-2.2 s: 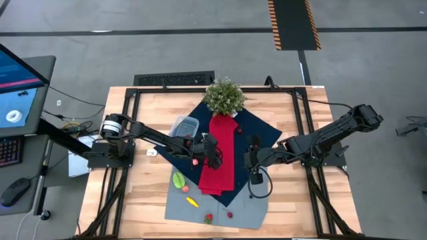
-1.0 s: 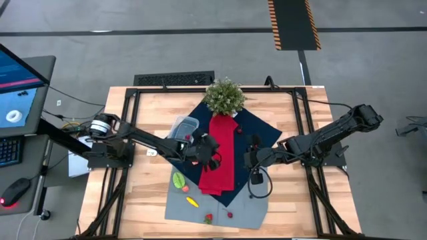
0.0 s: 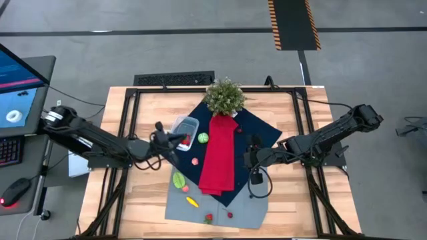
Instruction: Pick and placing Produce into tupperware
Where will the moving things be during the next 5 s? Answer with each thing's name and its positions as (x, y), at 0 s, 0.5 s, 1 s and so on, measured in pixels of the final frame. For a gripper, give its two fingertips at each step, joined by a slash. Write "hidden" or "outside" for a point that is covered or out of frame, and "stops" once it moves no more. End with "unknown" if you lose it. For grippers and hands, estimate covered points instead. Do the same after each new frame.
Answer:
red toy strawberry: (185, 141) (181, 133) (179, 131) (178, 134) (179, 136) (183, 134) (190, 128) stops
robot's left gripper: (186, 134)/(186, 134) (182, 126)/(182, 126) (181, 125)/(181, 125) (180, 127)/(180, 127) (180, 129)/(180, 129) (180, 129)/(181, 130) (183, 128)/(184, 130) (189, 137)/(189, 139) (187, 140)/(190, 147) (198, 155)/(201, 163) (196, 156)/(198, 162)

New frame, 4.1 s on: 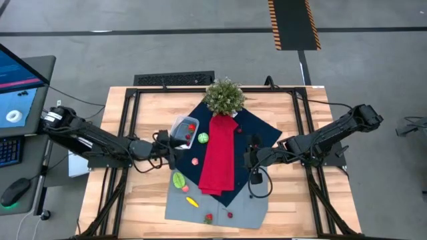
pink toy peach: (195, 161) (195, 161) (195, 161) (195, 161) (195, 161) (195, 160) (195, 159) (197, 161) (193, 150) (187, 132) (188, 135)
robot's left gripper: (189, 143)/(191, 150) (199, 156)/(201, 163) (195, 156)/(198, 162) (192, 157)/(195, 162) (193, 159)/(196, 165) (194, 158)/(196, 163) (195, 159)/(196, 161) (196, 161)/(197, 163) (193, 150)/(194, 152) (185, 131)/(186, 133) (178, 129)/(179, 130)

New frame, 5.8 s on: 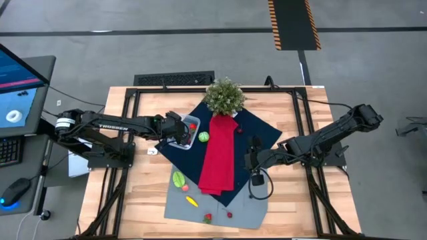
robot's left gripper: (178, 127)/(182, 130) (182, 125)/(187, 129) (211, 151)/(210, 158) (193, 154)/(192, 161) (192, 149)/(191, 155) (189, 147)/(189, 153) (187, 150)/(186, 155) stops
robot's right gripper: (238, 166)/(237, 160) (237, 166)/(237, 160) (242, 189)/(239, 183) (255, 168)/(253, 161) (265, 140)/(266, 136) (265, 136)/(268, 133) (261, 149)/(262, 145) stops

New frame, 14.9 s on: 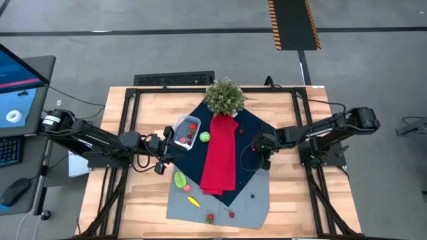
red toy cherry: (254, 149) (250, 148) (246, 147) (242, 146) hidden hidden hidden hidden (197, 156) stops
robot's right gripper: (256, 155)/(257, 152) (256, 153)/(256, 150) (257, 152)/(257, 152) (244, 147)/(244, 147) (219, 146)/(219, 146) (199, 139)/(199, 139) (204, 147)/(204, 147) (204, 158)/(204, 158) (202, 157)/(202, 157) stops

